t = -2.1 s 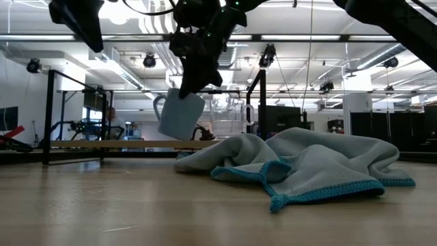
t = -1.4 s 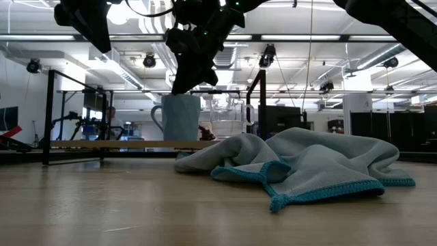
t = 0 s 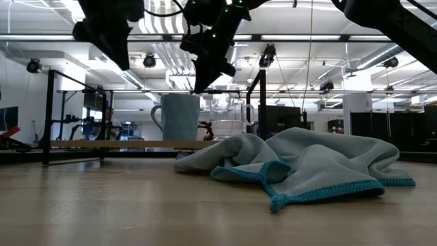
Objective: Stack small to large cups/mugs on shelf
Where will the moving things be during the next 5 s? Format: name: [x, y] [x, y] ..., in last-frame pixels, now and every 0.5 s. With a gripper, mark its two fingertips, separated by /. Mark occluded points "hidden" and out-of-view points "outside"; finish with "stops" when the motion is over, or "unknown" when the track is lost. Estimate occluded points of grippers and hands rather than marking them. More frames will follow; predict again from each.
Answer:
light blue ceramic mug: [180, 118] [180, 118] [180, 118] [180, 118] [171, 116] [164, 115] stops
robot's left gripper: [125, 67]/[126, 67] [149, 87]/[149, 87] [148, 94]/[148, 94] [137, 64]/[137, 64] [134, 56]/[134, 56] [134, 56]/[134, 56] [121, 73]/[121, 73] [127, 80]/[127, 80] [119, 48]/[119, 48] [113, 38]/[113, 38] [114, 42]/[114, 42]
robot's right gripper: [195, 94]/[195, 94] [200, 99]/[200, 99] [200, 101]/[200, 101] [195, 101]/[195, 101] [194, 103]/[194, 103] [187, 99]/[187, 99] [186, 77]/[186, 77] [187, 68]/[187, 68] [177, 62]/[177, 62] [179, 65]/[179, 65] [177, 63]/[178, 66]

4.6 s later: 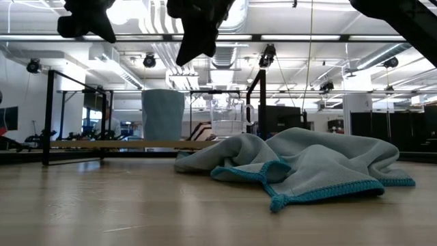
light blue ceramic mug: [163, 115] [163, 115] [163, 115] [163, 115] [163, 115] [167, 115] [168, 113] [166, 109] [172, 110] [177, 113] [175, 113]
robot's right gripper: [178, 64]/[178, 64] [177, 63]/[179, 66] [181, 70]/[178, 70] [171, 83]/[167, 81] [179, 95]/[175, 94] [175, 102]/[173, 101] [159, 92]/[159, 92] [156, 87]/[157, 87] [164, 91]/[164, 91] stops

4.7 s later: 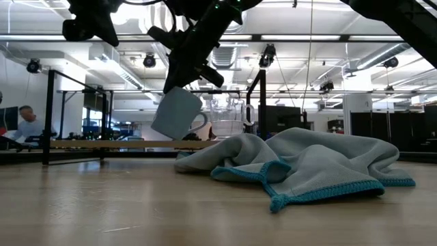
light blue ceramic mug: [177, 113] [173, 113] [166, 115] [165, 115] [165, 115] [165, 115] [165, 115] [165, 113] [163, 115] [167, 116] [169, 117]
robot's left gripper: [116, 42]/[116, 42] [116, 43]/[116, 43] [116, 43]/[116, 43] [115, 42]/[115, 42] [126, 47]/[126, 47] [145, 69]/[145, 69] [151, 76]/[151, 76] [142, 93]/[142, 93] [142, 94]/[142, 94] stops
robot's right gripper: [165, 92]/[166, 92] [162, 90]/[167, 93] [152, 88]/[157, 92] [153, 83]/[158, 86] [181, 90]/[181, 91] [191, 101]/[191, 101] [186, 103]/[186, 103] [186, 110]/[186, 110] [183, 104]/[183, 104] [185, 103]/[185, 103] [188, 97]/[188, 97]

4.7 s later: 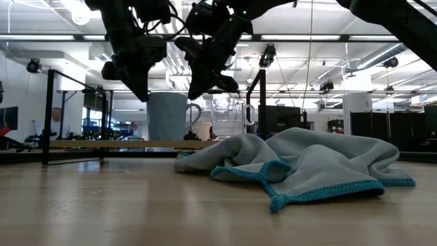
yellow cup: hidden hidden hidden hidden hidden hidden hidden hidden hidden [7, 74] [68, 63]
robot's left gripper: [144, 96]/[144, 96] [139, 88]/[139, 88] [124, 36]/[124, 36] outside outside [4, 37]/outside [2, 68]/outside outside outside [24, 44]/[24, 44] [72, 39]/[72, 39]
robot's right gripper: [188, 99]/[188, 99] [186, 87]/[186, 87] [198, 55]/[198, 55] [195, 20]/[195, 20] [199, 12]/[199, 13] outside outside stops

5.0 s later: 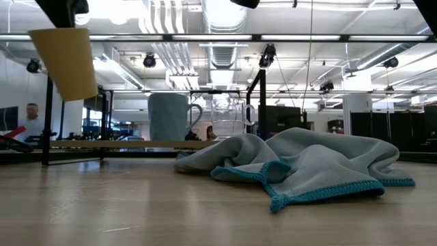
yellow cup: [68, 63] [84, 71] [100, 80] [113, 89] [112, 100] [111, 111] stops
robot's left gripper: [72, 39]/[72, 39] [89, 43]/[89, 43] [104, 56]/[104, 56] [106, 72]/[106, 72] [108, 82]/[108, 82] [105, 95]/[105, 95] [105, 101]/[105, 101] [102, 101]/[105, 99] [101, 100]/[104, 98] [104, 78]/[108, 75] [114, 31]/[117, 26]
robot's right gripper: outside outside outside outside outside outside outside outside outside outside [223, 39]/[223, 39]

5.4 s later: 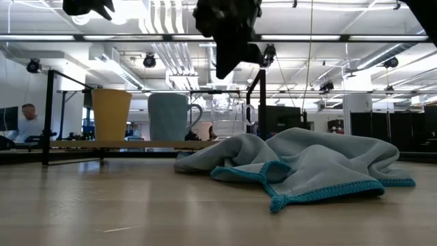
robot's left gripper: [109, 18]/[112, 13] [115, 16]/[118, 11] [119, 16]/[122, 11] [120, 17]/[122, 11] [120, 18]/[123, 12] [122, 20]/[125, 15] [125, 22]/[128, 17] [116, 6]/[119, 0] outside outside outside
robot's right gripper: [219, 78]/[219, 78] [223, 92]/[223, 92] [223, 94]/[223, 94] [224, 93]/[224, 93] [223, 103]/[223, 103] [223, 107]/[223, 107] [223, 106]/[223, 106] [188, 7]/[188, 7] outside outside outside

